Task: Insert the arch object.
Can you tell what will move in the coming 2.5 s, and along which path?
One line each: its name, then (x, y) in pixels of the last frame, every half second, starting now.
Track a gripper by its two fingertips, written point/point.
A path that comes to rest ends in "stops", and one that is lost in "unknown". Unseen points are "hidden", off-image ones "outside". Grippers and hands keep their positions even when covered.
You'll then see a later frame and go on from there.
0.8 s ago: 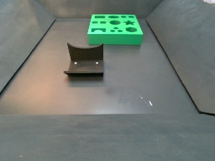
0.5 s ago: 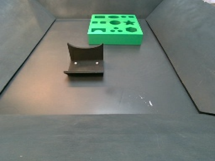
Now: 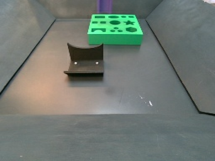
purple arch peg: (104, 6) (99, 12) (97, 14) (98, 15) (99, 16) (99, 18)
robot gripper: outside outside (87, 3)/(105, 4) (88, 3)/(106, 4) (90, 7)/(108, 7) (90, 13)/(108, 13)

